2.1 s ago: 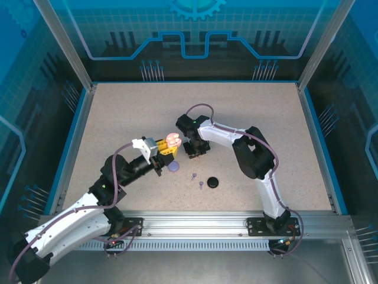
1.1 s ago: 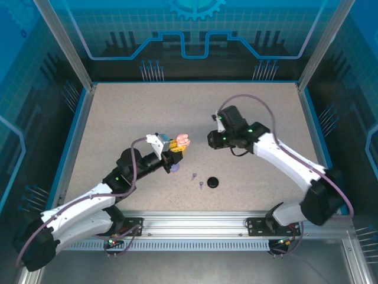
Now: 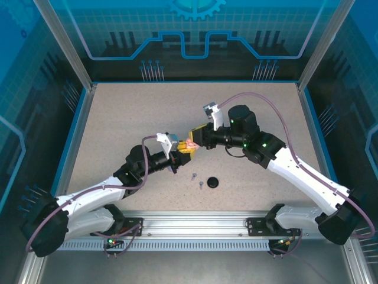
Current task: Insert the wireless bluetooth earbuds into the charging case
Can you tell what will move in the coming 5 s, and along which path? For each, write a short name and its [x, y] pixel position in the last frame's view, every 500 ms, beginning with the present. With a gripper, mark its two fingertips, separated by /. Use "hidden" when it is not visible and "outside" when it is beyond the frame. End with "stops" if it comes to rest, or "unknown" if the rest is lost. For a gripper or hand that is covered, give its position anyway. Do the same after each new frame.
robot's right gripper: [190, 133]/[193, 132] [188, 139]/[191, 137] [188, 138]/[191, 137] [188, 137]/[191, 135] [187, 136]/[190, 135] [187, 137]/[190, 135] [187, 138]/[190, 136] [188, 139]/[191, 137] [188, 141]/[192, 139] [197, 139]/[206, 131] [188, 145]/[196, 139]

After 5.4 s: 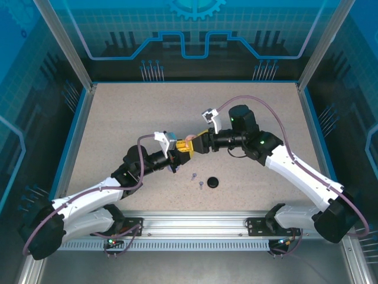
pink charging case: [191, 141] [193, 143] [199, 141] hidden hidden [203, 153] [203, 153] hidden hidden hidden hidden
robot's left gripper: [192, 145]/[194, 148] [192, 145]/[194, 148] [195, 142]/[198, 143] [204, 150]/[207, 150] [202, 155]/[206, 155] [193, 152]/[200, 152] [169, 138]/[181, 139] [131, 137]/[153, 137] [116, 139]/[139, 138] stops
robot's right gripper: [189, 144]/[194, 139] [195, 144]/[202, 138] [233, 144]/[248, 145] [240, 146]/[257, 151] [241, 146]/[257, 152] [240, 147]/[257, 152] [226, 153]/[244, 154] [189, 160]/[207, 151] [170, 173]/[182, 159] [171, 173]/[180, 162] [171, 173]/[179, 164]

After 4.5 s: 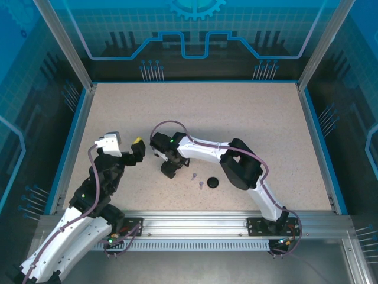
purple charging case: hidden hidden hidden hidden [196, 150] [196, 149] [197, 149] [197, 149] [198, 149] [191, 138] [188, 136]
robot's left gripper: [115, 140]/[138, 138] [116, 140]/[139, 139] [120, 139]/[143, 138] [128, 141]/[149, 139] [158, 139]/[169, 137] [185, 148]/[190, 148] [194, 150]/[197, 149] [195, 150]/[197, 150] [195, 150]/[197, 150] [189, 141]/[190, 143] [186, 138]/[188, 141]
robot's right gripper: [171, 173]/[180, 162] [171, 173]/[179, 164] [172, 172]/[178, 165] [183, 167]/[190, 161] [194, 157]/[199, 149] [196, 155]/[200, 146] [195, 154]/[200, 146] [195, 152]/[200, 144] [194, 155]/[202, 142] [212, 145]/[227, 128] [207, 144]/[218, 128]

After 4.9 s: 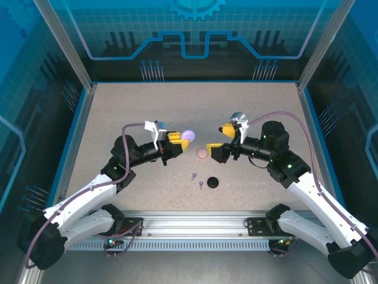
purple charging case: [188, 136] [188, 136] [188, 135] [187, 135] [186, 135] [184, 136] [182, 137] [177, 139] [172, 141] stops
robot's left gripper: [187, 138]/[188, 141] [187, 137]/[188, 140] [187, 137]/[188, 140] [187, 137]/[188, 140] [187, 137]/[188, 141] [186, 138]/[188, 141] [182, 141]/[183, 144] [174, 143]/[175, 148] stops
robot's right gripper: [208, 145]/[219, 130] [200, 142]/[209, 123] [192, 138]/[201, 121] [191, 134]/[200, 119] [190, 130]/[200, 115] [191, 125]/[201, 112] [210, 127]/[224, 122] [201, 165]/[212, 162] [191, 173]/[201, 170] [192, 180]/[202, 177] [189, 177]/[198, 174]

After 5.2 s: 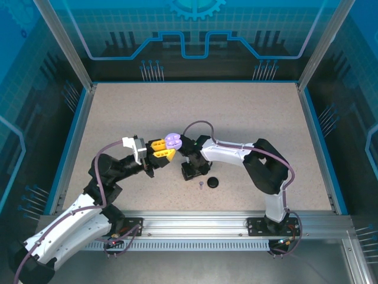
purple charging case: [173, 142] [173, 142] [173, 142] [172, 141] [173, 141] [173, 142] [173, 142] [179, 139] [183, 137] stops
robot's left gripper: [173, 145]/[174, 149] [173, 144]/[174, 149] [173, 145]/[174, 149] [172, 144]/[174, 148] [172, 144]/[174, 148] [173, 145]/[174, 149] [173, 145]/[174, 148] [178, 141]/[180, 145] [182, 140]/[183, 143] stops
robot's right gripper: [189, 178]/[198, 175] [188, 178]/[196, 175] [186, 176]/[194, 174] [188, 177]/[194, 174] [189, 177]/[194, 174] [190, 177]/[194, 175] [198, 171]/[202, 169] [205, 136]/[209, 135] [196, 130]/[199, 128] [182, 131]/[185, 129] [180, 135]/[182, 132]

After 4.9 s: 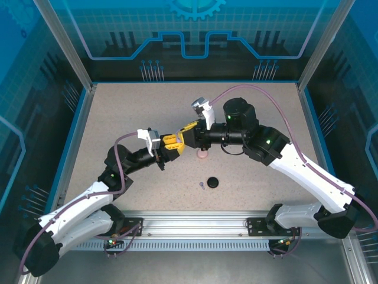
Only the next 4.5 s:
purple charging case: [183, 137] [183, 137] [183, 137] [183, 137] [182, 136] [174, 137] [171, 138] stops
purple earbud: hidden hidden hidden hidden [184, 136] [175, 137] [173, 137] stops
robot's left gripper: [183, 139]/[184, 143] [183, 140]/[184, 143] [183, 140]/[184, 143] [183, 140]/[184, 143] [182, 139]/[183, 143] [173, 139]/[175, 143] [170, 141]/[171, 145] stops
robot's right gripper: [179, 135]/[182, 132] [179, 135]/[182, 132] [179, 135]/[182, 132] [179, 137]/[184, 132] [198, 137]/[208, 127] [206, 167]/[216, 163] [197, 182]/[206, 178] [195, 184]/[203, 180] [197, 187]/[204, 183] [198, 188]/[204, 184]

